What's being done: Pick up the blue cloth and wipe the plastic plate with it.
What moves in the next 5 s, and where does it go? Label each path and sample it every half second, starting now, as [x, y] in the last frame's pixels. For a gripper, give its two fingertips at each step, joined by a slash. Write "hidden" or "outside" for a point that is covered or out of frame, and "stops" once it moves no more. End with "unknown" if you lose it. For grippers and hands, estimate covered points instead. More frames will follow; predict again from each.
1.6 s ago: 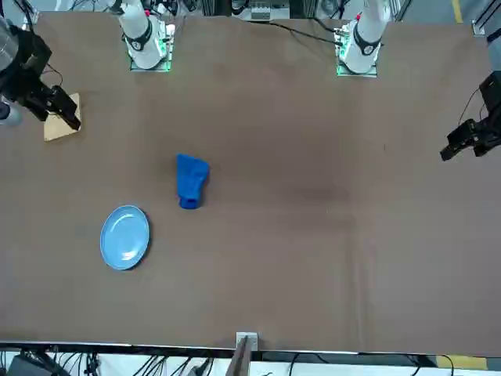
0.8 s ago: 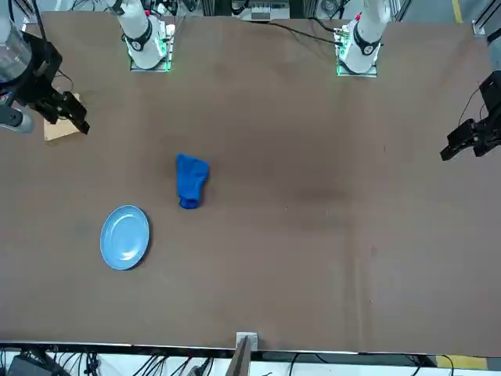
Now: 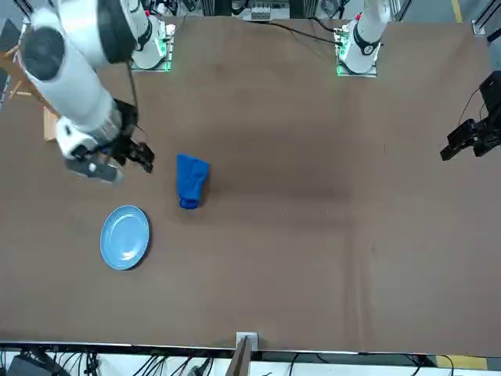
blue cloth: [191, 179] [191, 179] [191, 179] [191, 179] [191, 179] [191, 179] [191, 179] [191, 180] [191, 183] [191, 186] [186, 190]
left gripper: [149, 172]/[123, 164] [169, 187]/[145, 180] [187, 194]/[165, 189] [199, 184]/[179, 179] [206, 178]/[187, 174] [207, 177]/[189, 173] [206, 181]/[188, 177] [204, 184]/[186, 180] [201, 185]/[191, 183] [199, 185]/[193, 184] [193, 187]/[188, 186]

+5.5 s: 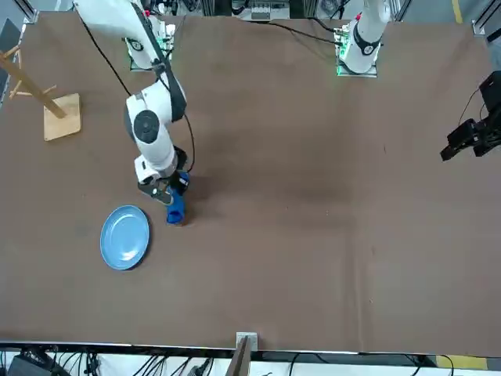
blue cloth: [177, 197] [156, 201] [135, 205] [118, 211] [113, 222] [109, 230] [109, 234] [110, 236] stops
left gripper: [182, 191]/[178, 190] [162, 194]/[157, 192] [141, 197]/[136, 195] [124, 202]/[118, 200] [117, 212]/[112, 210] [114, 221]/[108, 219] [114, 226]/[108, 225] [115, 229]/[110, 228] [119, 230]/[114, 229] stops

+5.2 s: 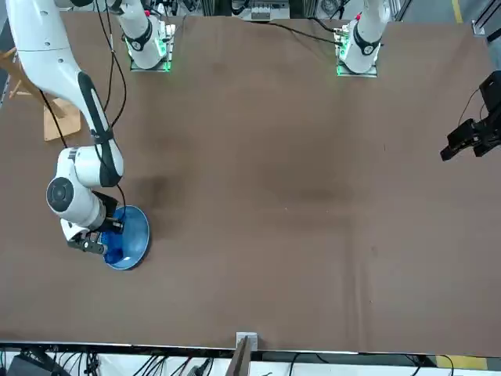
blue cloth: [114, 237] [124, 237] [129, 239] [123, 244] [117, 249] [116, 249] [119, 248] [125, 246] [132, 245] [131, 243] [129, 241]
left gripper: [122, 230]/[117, 229] [131, 231]/[126, 230] [136, 233]/[131, 232] [130, 239]/[126, 237] [125, 245]/[120, 243] [124, 244]/[119, 243] [127, 243]/[123, 241] [133, 243]/[128, 242] [139, 244]/[134, 242] [139, 241]/[134, 240] [137, 238]/[133, 237]

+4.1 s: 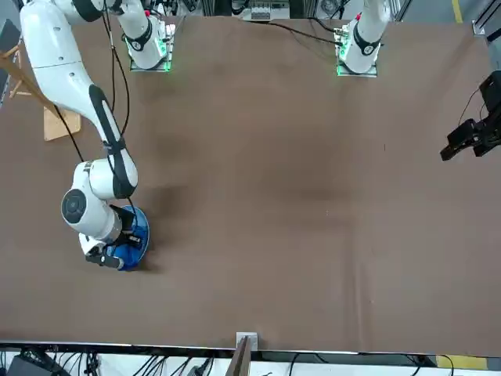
blue cloth: [133, 244] [131, 243] [128, 241] [126, 239] [132, 240] [130, 248] [118, 253] [116, 248] [127, 240] [134, 237] [129, 247]
left gripper: [140, 244]/[135, 242] [139, 240]/[134, 239] [137, 237]/[132, 236] [135, 234]/[131, 233] [141, 238]/[136, 237] [141, 247]/[136, 245] [128, 251]/[124, 249] [125, 244]/[121, 243] [136, 237]/[132, 235] [144, 234]/[140, 232] [141, 244]/[137, 243]

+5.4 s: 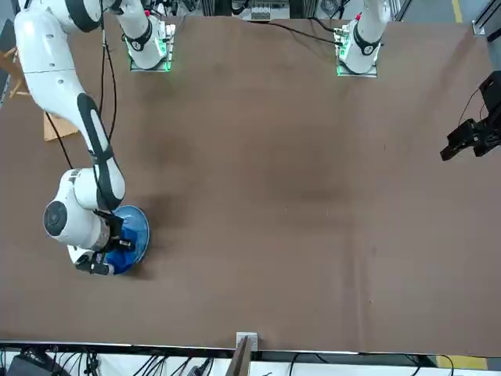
blue cloth: [123, 251] [120, 247] [122, 244] [128, 245] [123, 250] [116, 249] [111, 237] [113, 229] [132, 215] [149, 201] [163, 189]
left gripper: [134, 248]/[129, 247] [131, 243]/[126, 242] [133, 240]/[128, 238] [137, 242]/[133, 240] [134, 248]/[129, 246] [126, 244]/[121, 242] [118, 231]/[114, 230] [119, 222]/[114, 221] [139, 208]/[135, 207] [157, 195]/[153, 194] [173, 183]/[168, 181]

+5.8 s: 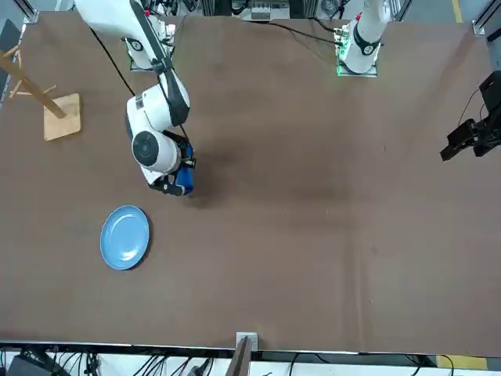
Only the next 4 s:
left gripper: [196, 164]/[191, 163] [194, 164]/[188, 162] [196, 166]/[181, 162] [179, 177]/[159, 172] [155, 191]/[133, 186] [131, 204]/[106, 201] [107, 191]/[80, 187] [82, 168]/[50, 163] [73, 144]/[39, 137]

